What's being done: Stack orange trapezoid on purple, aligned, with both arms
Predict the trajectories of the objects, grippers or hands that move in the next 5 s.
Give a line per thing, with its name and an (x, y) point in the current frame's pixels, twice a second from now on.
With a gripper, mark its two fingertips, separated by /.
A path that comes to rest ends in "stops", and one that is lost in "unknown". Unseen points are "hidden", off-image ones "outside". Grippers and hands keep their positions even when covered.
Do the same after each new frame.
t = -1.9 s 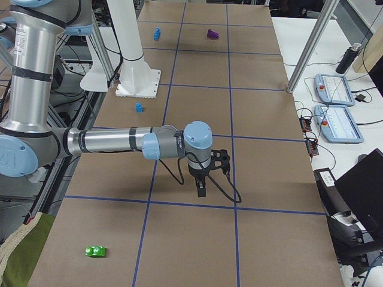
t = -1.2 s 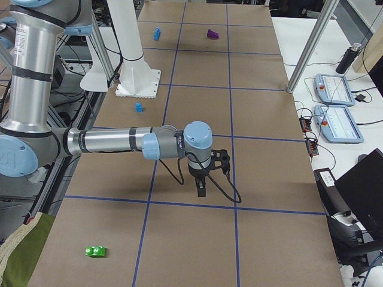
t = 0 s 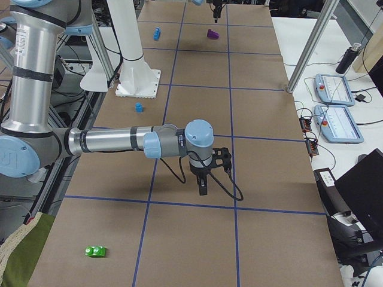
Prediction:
purple trapezoid block: (212, 34) (212, 34) (212, 34) (212, 34) (214, 33) (213, 37) (210, 53) (207, 68) (206, 80) (207, 85) (206, 85)
robot's left gripper: (218, 19)/(215, 23) (213, 30)/(211, 35) (211, 33)/(209, 38) (211, 34)/(208, 37) (211, 34)/(210, 36) (212, 32)/(212, 34) (208, 44)/(208, 46) (200, 66)/(200, 70) (204, 81)/(204, 84) stops

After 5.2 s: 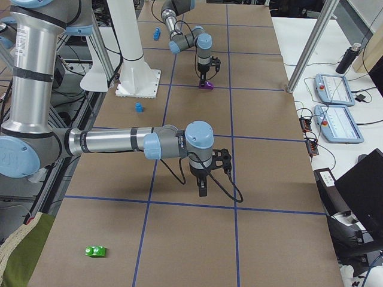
orange trapezoid block: hidden hidden (199, 167) (199, 167) (199, 167) (199, 167) (199, 167) (199, 167) (199, 167) (199, 167) (201, 159)
robot's left gripper: (202, 84)/(202, 87) (202, 84)/(201, 88) (203, 75)/(202, 84) (206, 48)/(203, 56) (217, 25)/(211, 31) (218, 21)/(212, 26) stops
robot's right gripper: (200, 173)/(203, 193) (200, 173)/(203, 193) (201, 172)/(204, 192) (206, 159)/(208, 178) (203, 140)/(203, 157) (201, 150)/(202, 166) (199, 157)/(200, 173) (197, 159)/(198, 173) (199, 162)/(200, 170) stops

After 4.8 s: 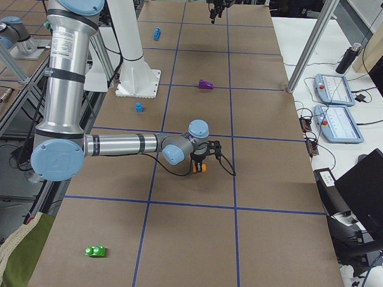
orange trapezoid block: (199, 167) (205, 147) (210, 127) (215, 106) (212, 94) (208, 81) (205, 76) stops
robot's left gripper: (218, 19)/(212, 25) (218, 19)/(212, 25) (219, 16)/(213, 21) (220, 8)/(216, 13) stops
robot's right gripper: (198, 164)/(198, 171) (198, 163)/(199, 168) (209, 141)/(210, 146) (214, 105)/(214, 110) (210, 84)/(209, 88) (207, 74)/(205, 77) (204, 75)/(203, 78) stops

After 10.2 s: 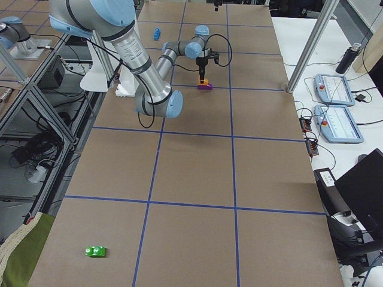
robot's left gripper: (219, 7)/(215, 12) (219, 7)/(215, 12) (220, 7)/(216, 12) (222, 2)/(217, 7) outside/(216, 0) outside/(209, 1) outside outside stops
robot's right gripper: (202, 77)/(202, 84) (205, 72)/(205, 81) (215, 79)/(216, 89) (226, 104)/(230, 116) (225, 144)/(234, 159) (214, 169)/(221, 188) (206, 179)/(211, 199) (204, 181)/(207, 202) (200, 183)/(203, 204) stops

